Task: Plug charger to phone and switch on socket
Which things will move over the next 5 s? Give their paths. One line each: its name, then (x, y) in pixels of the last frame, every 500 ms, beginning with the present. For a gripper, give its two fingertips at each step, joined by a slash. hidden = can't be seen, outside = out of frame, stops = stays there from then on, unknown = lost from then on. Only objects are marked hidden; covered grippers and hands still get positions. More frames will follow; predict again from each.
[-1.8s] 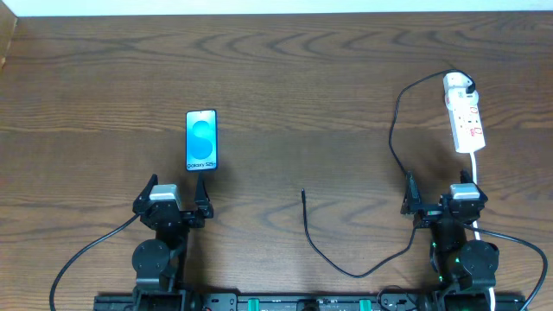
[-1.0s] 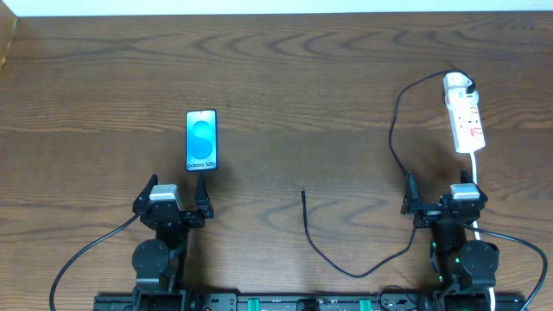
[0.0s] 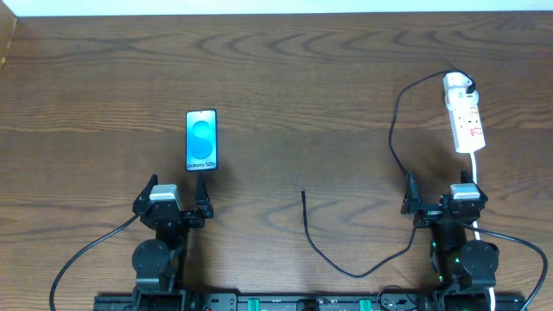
robot's left gripper: (158, 176)/(200, 175) (158, 176)/(200, 175) (158, 176)/(200, 175) (160, 182)/(201, 179) (156, 160)/(199, 158) (157, 144)/(199, 141) (162, 140)/(202, 137) (167, 142)/(206, 140) (167, 140)/(206, 137) (171, 138)/(209, 136) (179, 139)/(216, 136)

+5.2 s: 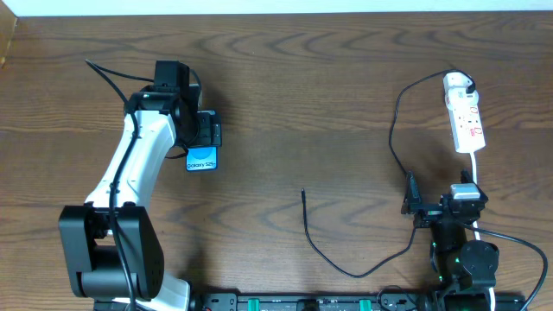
robot's left gripper: (179, 140)/(216, 137) (178, 141)/(218, 138) (174, 135)/(214, 132) (179, 139)/(218, 136) (183, 144)/(221, 142) (184, 140)/(221, 137) (184, 139)/(221, 137) (185, 142)/(222, 139) (186, 141)/(223, 138) (187, 141)/(223, 138) (186, 150)/(223, 147)

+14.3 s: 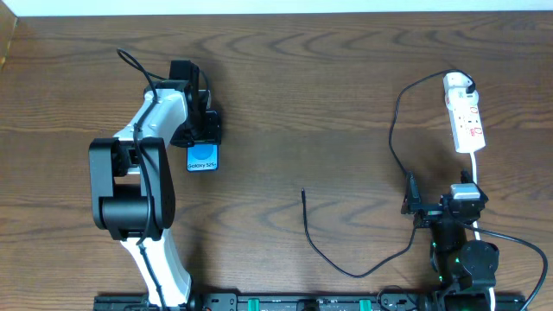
blue-screen smartphone: (203, 141) (201, 137) (199, 133) (207, 128) (240, 120) (259, 116) (268, 114) stops
robot's left gripper: (191, 141)/(217, 141) (191, 141)/(217, 141) (190, 139)/(217, 139) (187, 127)/(215, 124) (231, 124)/(250, 109) (262, 126)/(268, 96) stops

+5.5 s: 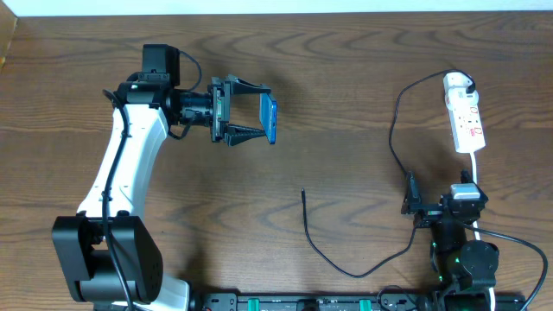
blue-screen smartphone: (268, 115) (268, 115) (268, 115) (268, 115) (250, 118) (238, 121) (235, 121) (236, 117) (237, 117) (247, 119) (257, 120)
robot's left gripper: (266, 127)/(269, 93) (266, 127)/(269, 93) (266, 127)/(269, 93) (266, 127)/(268, 93) (251, 130)/(258, 99) (230, 132)/(240, 103) (229, 131)/(240, 103) (230, 126)/(241, 97) (231, 126)/(241, 97) (239, 127)/(251, 99) (249, 127)/(262, 100)
robot's right gripper: (410, 174)/(459, 171) (410, 174)/(459, 171) (410, 174)/(459, 171) (410, 174)/(459, 171) (410, 174)/(459, 171) (410, 174)/(459, 171) (410, 174)/(459, 170) (414, 169)/(461, 168) (420, 165)/(464, 165) (396, 140)/(437, 133) (357, 120)/(378, 115)

